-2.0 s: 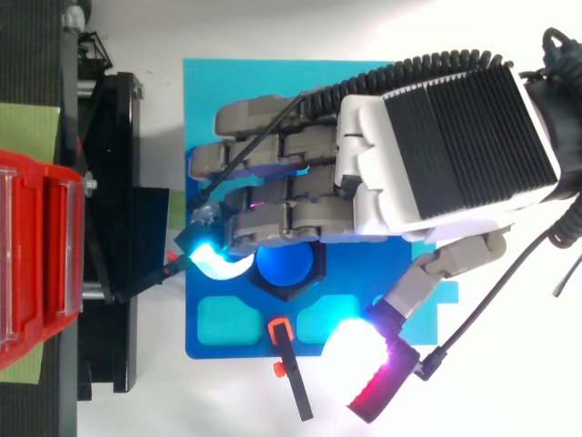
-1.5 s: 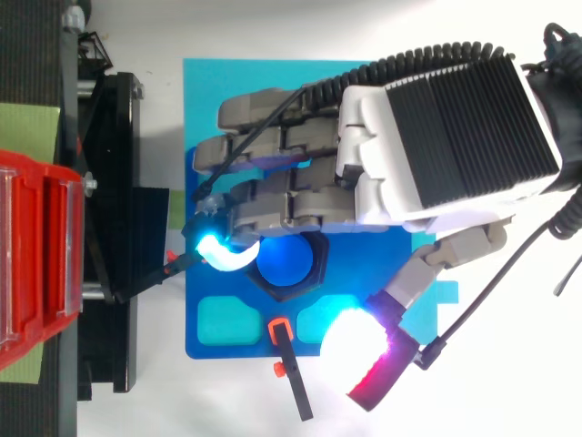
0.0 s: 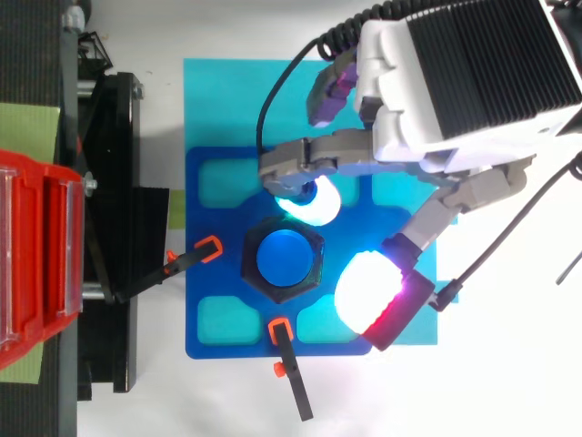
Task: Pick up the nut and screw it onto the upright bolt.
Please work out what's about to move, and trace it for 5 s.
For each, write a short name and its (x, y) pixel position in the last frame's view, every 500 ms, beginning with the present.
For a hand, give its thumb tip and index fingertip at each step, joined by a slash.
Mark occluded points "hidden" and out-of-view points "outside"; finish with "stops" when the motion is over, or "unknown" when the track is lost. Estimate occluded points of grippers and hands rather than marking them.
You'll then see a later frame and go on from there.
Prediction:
five-fingered robot hand: (358, 308)/(315, 209) (368, 278)/(304, 175) (368, 294)/(236, 171) (353, 349)/(214, 233) (349, 365)/(214, 253) (347, 369)/(218, 259) (345, 366)/(216, 257) (340, 356)/(215, 252) (336, 345)/(216, 245) (336, 340)/(227, 234) (337, 330)/(245, 218)

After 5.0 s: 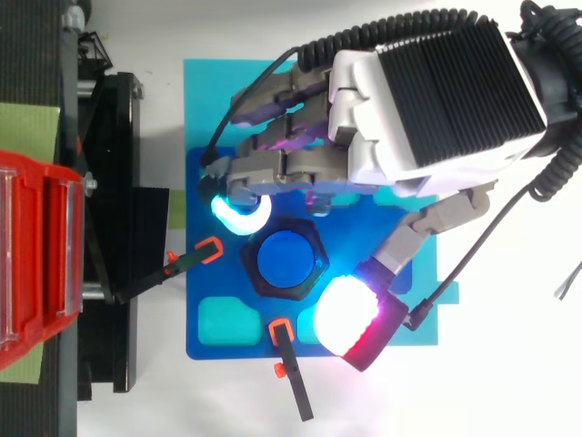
five-fingered robot hand: (337, 330)/(245, 218) (340, 302)/(263, 208) (346, 280)/(306, 198) (355, 255)/(257, 158) (345, 282)/(224, 180) (327, 332)/(207, 232) (322, 332)/(216, 236) (316, 333)/(225, 239) (325, 298)/(258, 212) (332, 272)/(282, 192) (336, 285)/(264, 202)

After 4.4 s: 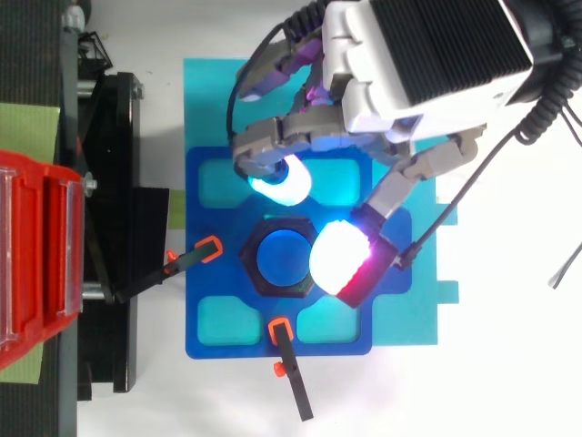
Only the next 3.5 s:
five-fingered robot hand: (331, 269)/(286, 189) (335, 283)/(268, 200) (339, 296)/(250, 211) (344, 309)/(232, 222) (342, 309)/(237, 223) (342, 306)/(243, 219) (343, 300)/(249, 212) (343, 297)/(253, 208)

